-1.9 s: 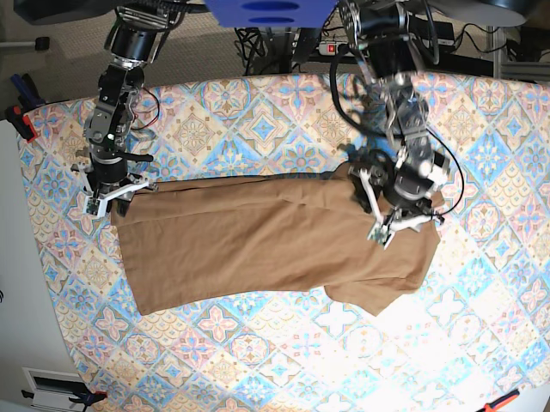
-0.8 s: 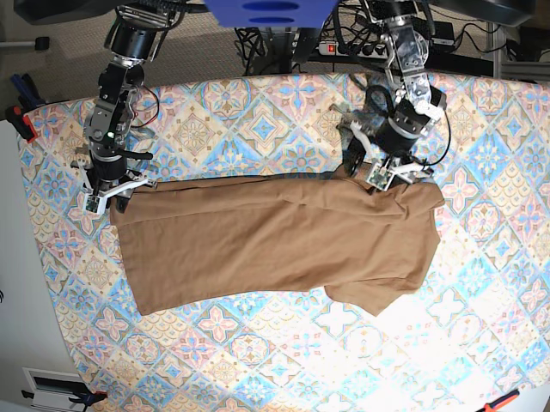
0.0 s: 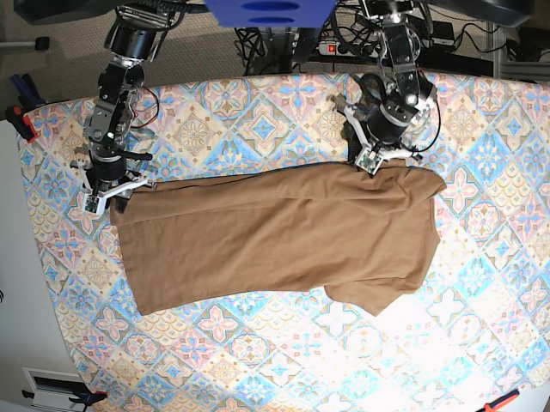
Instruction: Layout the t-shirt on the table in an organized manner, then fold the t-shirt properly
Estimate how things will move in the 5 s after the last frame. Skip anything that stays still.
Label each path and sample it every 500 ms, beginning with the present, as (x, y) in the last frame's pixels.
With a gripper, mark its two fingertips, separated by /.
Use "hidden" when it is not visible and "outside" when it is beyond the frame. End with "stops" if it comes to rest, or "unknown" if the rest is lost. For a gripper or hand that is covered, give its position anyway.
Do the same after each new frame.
brown t-shirt: (280, 233) (287, 221) (290, 217) (291, 219) (289, 226) (288, 233) stops
robot's left gripper: (359, 171)/(357, 170) (363, 136)/(362, 135) (384, 130)/(382, 129) (390, 161)/(388, 160) (408, 207)/(407, 206) (403, 193)/(402, 192) (404, 194)/(403, 193) (404, 189)/(403, 188) stops
robot's right gripper: (121, 198)/(109, 194) (122, 198)/(110, 194) (122, 199)/(110, 194) (120, 202)/(108, 198) (119, 202)/(107, 198) (120, 200)/(107, 195) (143, 191)/(131, 188) (171, 175)/(159, 172) (170, 182)/(148, 178) (146, 176)/(123, 169) (162, 168)/(140, 162)

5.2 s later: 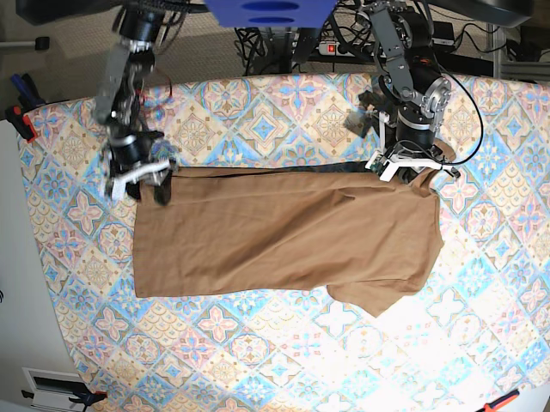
brown t-shirt: (288, 233) (288, 232) (288, 232) (289, 231) (288, 232) (287, 233) (281, 231) (265, 233) stops
robot's left gripper: (405, 188)/(404, 187) (404, 185)/(403, 184) (404, 185)/(403, 184) (404, 185)/(403, 184) (403, 189)/(402, 188) (384, 224)/(382, 222) (376, 207)/(375, 206) (375, 198)/(374, 196) (393, 216)/(363, 181) (438, 191)/(391, 172) (442, 171)/(393, 161)
robot's right gripper: (165, 191)/(143, 185) (164, 190)/(146, 185) (152, 178)/(134, 173) (169, 172)/(160, 170) (163, 169)/(160, 169) (160, 166)/(158, 165) (142, 164)/(140, 163) (113, 175)/(111, 174) stops

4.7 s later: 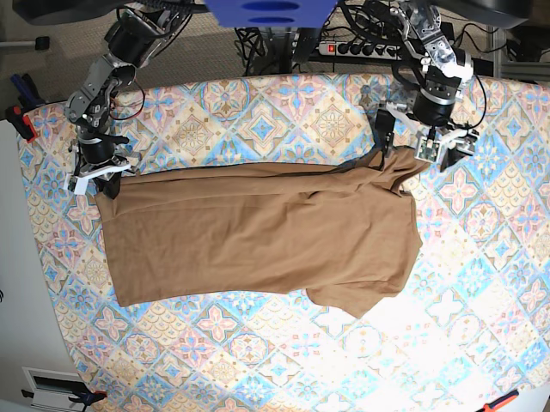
robot's left gripper: (439, 175)/(390, 163) (443, 168)/(394, 158) (445, 167)/(396, 158) (524, 165)/(481, 179) (532, 167)/(489, 184) (532, 166)/(489, 182) (519, 173)/(473, 181) (510, 174)/(464, 175) (474, 169)/(469, 169) (468, 167)/(453, 167) (490, 168)/(473, 171)

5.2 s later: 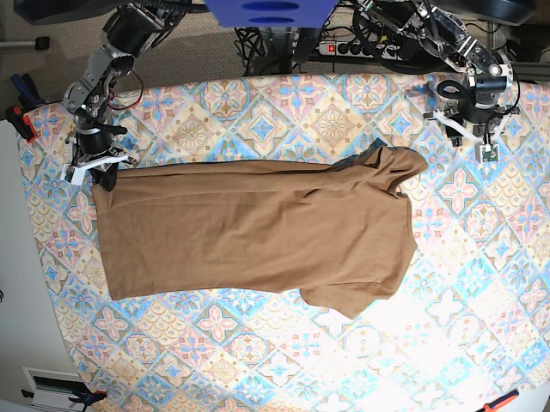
robot's left gripper: (474, 147)/(457, 149) (414, 181)/(385, 174) (383, 180)/(357, 170) (373, 168)/(371, 167) (380, 162)/(378, 161) (358, 194)/(356, 193) (347, 186)/(346, 185) (348, 200)/(346, 199) (334, 228)/(333, 227) (344, 224)/(343, 223) (373, 233)/(348, 213)
robot's right gripper: (110, 167)/(108, 165) (115, 169)/(113, 168) (115, 170)/(113, 169) (115, 170)/(113, 169) (115, 170)/(113, 169) (115, 169)/(113, 168) (116, 170)/(114, 169) (119, 185)/(117, 184) (119, 185)/(117, 184) (114, 180)/(112, 179) (114, 180)/(112, 179)

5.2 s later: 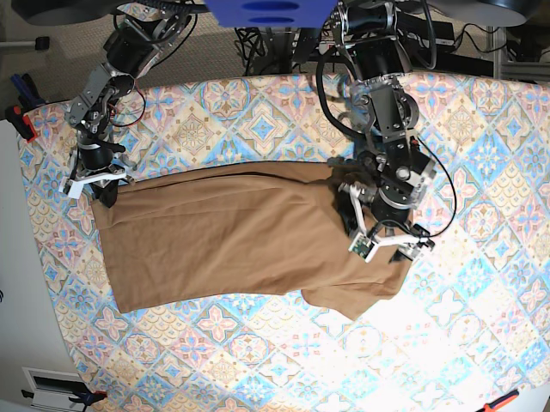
brown t-shirt: (257, 233) (257, 236) (257, 233) (258, 233) (258, 233) (256, 233) (256, 234) (256, 235) (251, 230) (237, 219) (230, 213)
robot's left gripper: (381, 261)/(348, 241) (370, 233)/(370, 233) (355, 182)/(355, 182) (360, 167)/(360, 167) (363, 184)/(363, 184) (399, 200)/(399, 200) (419, 209)/(419, 209) (386, 213)/(386, 213) (386, 221)/(386, 221) (395, 218)/(395, 218) (396, 200)/(396, 200)
robot's right gripper: (114, 180)/(112, 179) (114, 180)/(112, 179) (114, 175)/(112, 174) (114, 175)/(113, 174) (114, 175)/(113, 174) (114, 175)/(113, 174) (114, 175)/(113, 174) (114, 175)/(112, 174) (106, 166)/(103, 165) (83, 166)/(80, 165) (93, 151)/(84, 146)

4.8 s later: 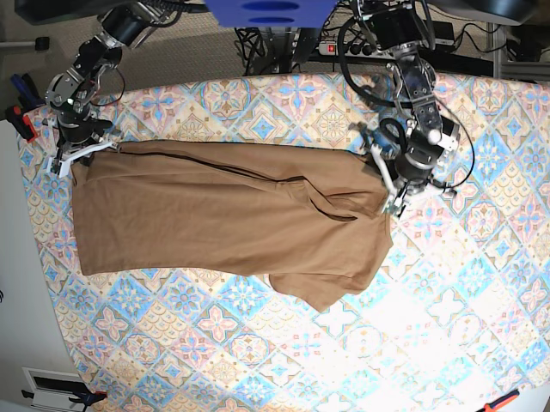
brown t-shirt: (229, 213) (230, 213) (230, 213) (231, 213) (237, 205) (244, 191) (246, 184) stops
robot's left gripper: (396, 201)/(396, 201) (403, 203)/(389, 196) (381, 204)/(368, 197) (369, 184)/(368, 184) (388, 145)/(387, 144) (394, 130)/(393, 129) (398, 133)/(397, 133) (398, 133)/(397, 133) (402, 150)/(402, 149) (402, 179)/(401, 179) (422, 221)/(412, 218)
robot's right gripper: (90, 149)/(87, 148) (105, 155)/(88, 148) (102, 158)/(85, 152) (94, 156)/(91, 155) (90, 151)/(88, 150) (91, 132)/(89, 131) (94, 133)/(80, 126) (80, 126)/(61, 114) (71, 142)/(51, 130) (69, 154)/(50, 141) (85, 226)/(61, 219)

